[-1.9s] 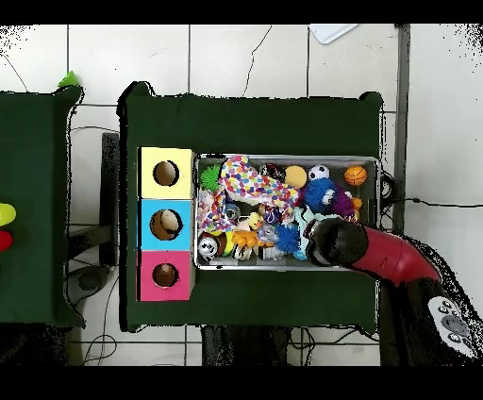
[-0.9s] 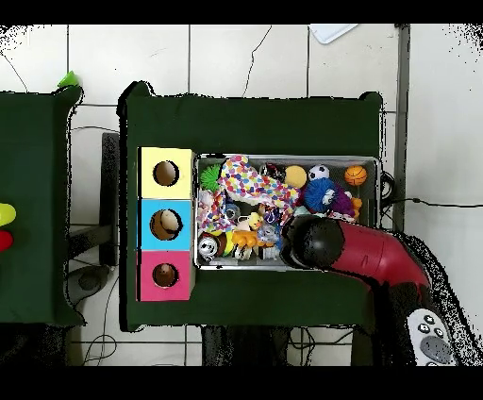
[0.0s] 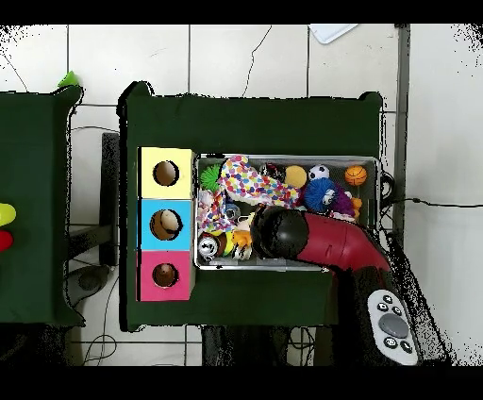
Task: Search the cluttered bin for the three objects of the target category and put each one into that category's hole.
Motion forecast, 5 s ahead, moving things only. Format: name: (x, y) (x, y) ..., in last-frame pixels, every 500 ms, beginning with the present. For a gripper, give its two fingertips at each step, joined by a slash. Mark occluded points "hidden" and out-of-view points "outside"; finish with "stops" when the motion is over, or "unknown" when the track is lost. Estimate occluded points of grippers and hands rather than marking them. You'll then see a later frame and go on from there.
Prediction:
yellow toy duck: (254, 221) (254, 221) (254, 220) (253, 217) (250, 211) (248, 210) stops
gripper: (273, 216)/(287, 223) (273, 206)/(286, 212) (271, 217)/(283, 223) (267, 220)/(279, 227) (264, 218)/(276, 226) (262, 215)/(273, 223) (261, 213)/(271, 221) (258, 212)/(269, 220) (259, 208)/(269, 217) (260, 204)/(269, 213) (263, 201)/(267, 206)

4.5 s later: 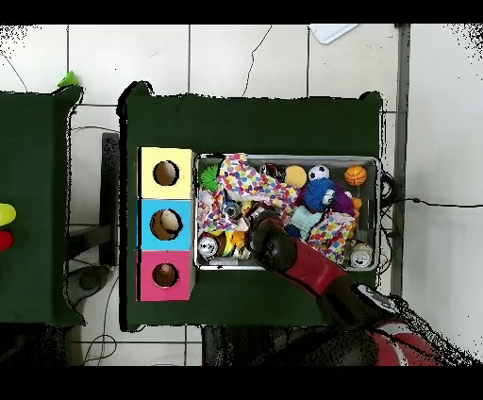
crushed clear plastic bottle: (232, 210) (231, 208) (231, 207) (232, 206) (230, 208) (228, 210) (227, 211) (223, 212) (222, 212) (224, 211) (227, 210)
gripper: (260, 205)/(269, 213) (262, 200)/(268, 207) (264, 202)/(264, 202) (262, 200)/(262, 200) (256, 200)/(256, 200) (249, 199)/(249, 199) (249, 199)/(249, 199) (236, 202)/(245, 210) (237, 204)/(248, 212) (243, 207)/(255, 212) (250, 206)/(263, 210)

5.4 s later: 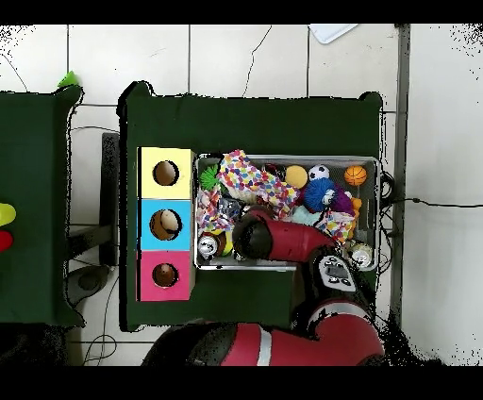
orange toy brick: hidden (252, 244) (253, 242) (251, 241) (249, 241) (248, 241) (248, 241) (246, 241) stops
crushed clear plastic bottle: (231, 210) (239, 211) (243, 211) (241, 209) (239, 208) (239, 209) (240, 209) (240, 209) stops
gripper: (259, 205)/(272, 209) (274, 208)/(283, 213) (279, 219)/(279, 219) (273, 220)/(273, 220) (271, 223)/(271, 223) (275, 225)/(275, 225) (274, 227)/(274, 227) (262, 231)/(273, 239) (262, 231)/(272, 239) (262, 229)/(271, 237) (259, 227)/(268, 235)

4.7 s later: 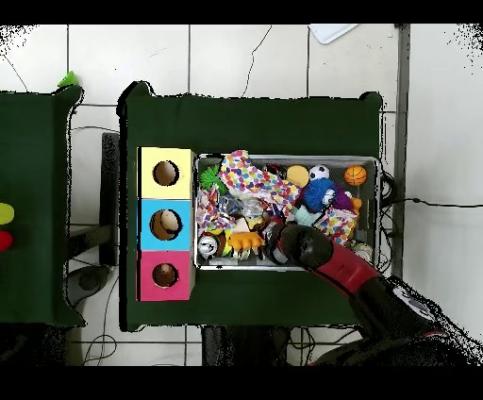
orange toy brick: (244, 241) (242, 240) (239, 240) (233, 238) (227, 235) (225, 235) (221, 237) (218, 241) stops
gripper: (261, 228)/(270, 236) (255, 226)/(263, 234) (251, 222)/(259, 231) (250, 223)/(253, 225) (248, 223)/(248, 223) (248, 228)/(248, 228) (243, 240)/(243, 240) (240, 247)/(246, 252) (241, 248)/(255, 252) (261, 226)/(275, 229) (278, 220)/(292, 223)

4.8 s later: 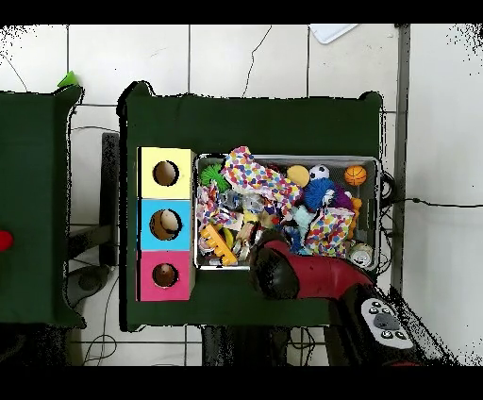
crushed clear plastic bottle: (241, 202) (241, 202) (241, 202) (241, 202) (241, 202) (241, 202) (241, 202) (237, 199) (237, 199) (235, 198) (230, 195)
gripper: (264, 223)/(278, 226) (280, 220)/(294, 224) (281, 223)/(294, 228) (273, 220)/(285, 224) (271, 215)/(284, 220) (272, 214)/(285, 219) (268, 212)/(280, 217) (260, 210)/(272, 215) (260, 209)/(271, 215) (259, 207)/(270, 213) (252, 203)/(261, 212)

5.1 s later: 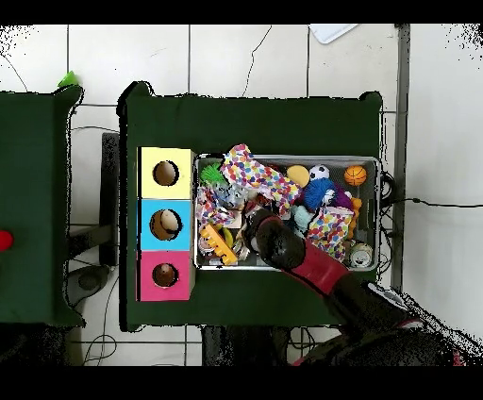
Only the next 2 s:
gripper: (250, 202)/(259, 211) (242, 199)/(250, 208) (239, 200)/(244, 205) (241, 204)/(241, 204) (241, 216)/(241, 216)

